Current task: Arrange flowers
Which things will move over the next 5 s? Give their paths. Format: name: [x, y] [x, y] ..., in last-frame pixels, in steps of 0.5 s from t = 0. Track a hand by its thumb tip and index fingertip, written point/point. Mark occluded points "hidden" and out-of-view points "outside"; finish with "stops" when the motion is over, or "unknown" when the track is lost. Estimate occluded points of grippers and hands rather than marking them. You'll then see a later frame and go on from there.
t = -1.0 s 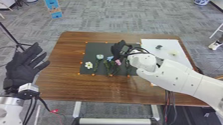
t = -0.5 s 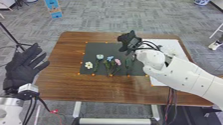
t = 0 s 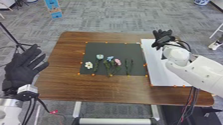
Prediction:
cream flower head: hidden hidden hidden [143, 47] [130, 49] [128, 53] [128, 56] stops
right hand: [152, 46]/[154, 31] [161, 51]/[163, 41] [164, 54]/[165, 48] [146, 52]/[145, 46] [133, 53]/[130, 46] [132, 57]/[129, 50] [131, 60]/[128, 52] [137, 58]/[134, 47] [151, 54]/[152, 43] [154, 53]/[156, 44] [154, 53]/[156, 46]

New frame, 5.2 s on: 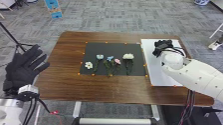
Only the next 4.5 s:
dark blue-green flower head: hidden hidden hidden [144, 60] [140, 64] [136, 65] stops
left hand: [49, 64]/[46, 55] [49, 64]/[46, 55] [49, 64]/[46, 55] [49, 64]/[46, 55] [49, 64]/[46, 55] [49, 64]/[46, 55] [49, 63]/[46, 54] [48, 61]/[45, 52] [56, 64]/[51, 54] [60, 66]/[55, 56]
right hand: [154, 53]/[156, 46] [151, 56]/[152, 49] [148, 58]/[148, 52] [145, 61]/[143, 55] [141, 65]/[139, 59] [139, 66]/[136, 60] [157, 54]/[156, 46] [175, 42]/[177, 31] [164, 59]/[168, 50] [153, 65]/[156, 57]

